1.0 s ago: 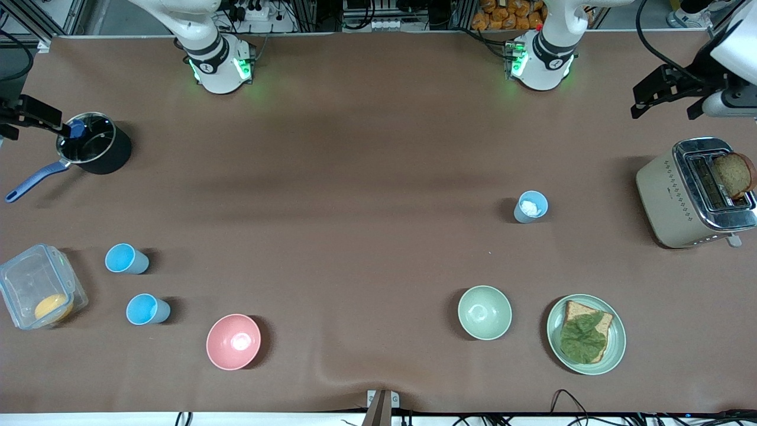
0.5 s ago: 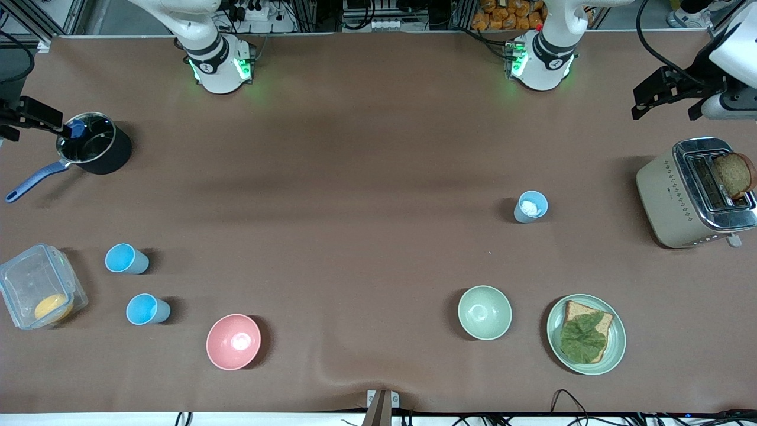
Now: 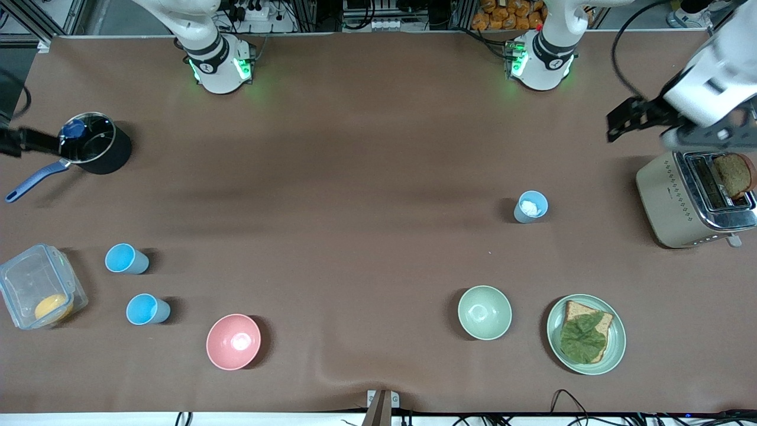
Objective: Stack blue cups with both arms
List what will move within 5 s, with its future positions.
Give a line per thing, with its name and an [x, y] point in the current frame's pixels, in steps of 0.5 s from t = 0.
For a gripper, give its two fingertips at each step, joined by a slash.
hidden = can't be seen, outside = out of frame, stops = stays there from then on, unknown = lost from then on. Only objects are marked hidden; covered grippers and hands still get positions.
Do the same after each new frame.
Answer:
pale blue cup: [531, 207] [531, 207] [531, 207] [530, 207] [528, 208] [480, 204] [411, 196] [370, 191] [352, 185] stops
bright blue cup: [127, 259] [127, 259] [127, 259] [127, 259] [132, 264] [134, 265] [134, 266] [130, 265] [132, 262] [153, 251] [195, 231]
robot's left gripper: [609, 140]/[658, 142] [555, 184]/[594, 186] [538, 195]/[570, 198] [538, 203]/[563, 205] [543, 208]/[547, 209] [484, 200]/[486, 200] [423, 191]/[424, 191] [381, 186]/[382, 186] [362, 179]/[363, 179] [356, 181]/[367, 180] [360, 180]/[395, 175]
robot's right gripper: [24, 155]/[68, 155] [81, 213]/[114, 214] [104, 230]/[135, 228] [107, 244]/[136, 242] [117, 254]/[147, 250] [115, 255]/[146, 251] [121, 260]/[151, 255] [136, 262]/[143, 261] [141, 257]/[142, 257] [158, 250]/[159, 249] [194, 229]/[195, 229]

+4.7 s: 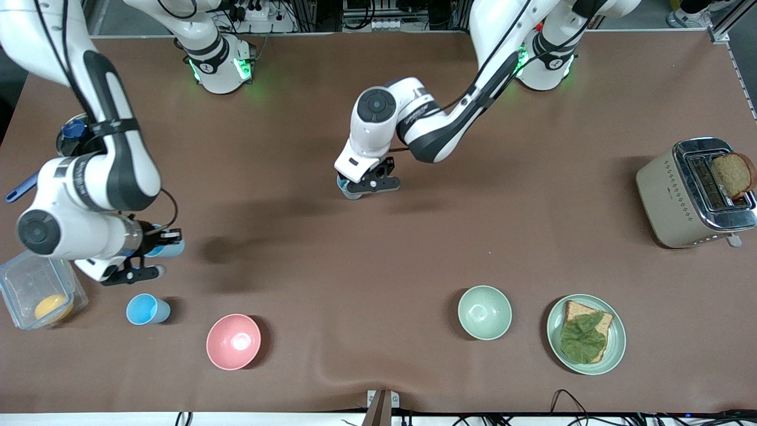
bright blue cup: [164, 244] [225, 218] [282, 199] [339, 180] hidden [349, 174] stops
robot's left gripper: [351, 181]/[373, 178] [405, 177]/[445, 171] [522, 179]/[570, 172] [613, 179]/[664, 171] [653, 178]/[706, 173] [654, 163]/[706, 158] [660, 154]/[710, 151] [656, 156]/[704, 153] [651, 166]/[698, 165] [652, 166]/[700, 164] [638, 162]/[689, 162]
robot's right gripper: [174, 240]/[175, 240] [229, 215]/[230, 215] [329, 174]/[330, 174] [356, 170]/[357, 171] [362, 173]/[363, 173] [342, 178]/[366, 184] [252, 206]/[287, 211] [128, 225]/[162, 224] [98, 178]/[137, 176] [77, 168]/[120, 163] [64, 164]/[109, 157]

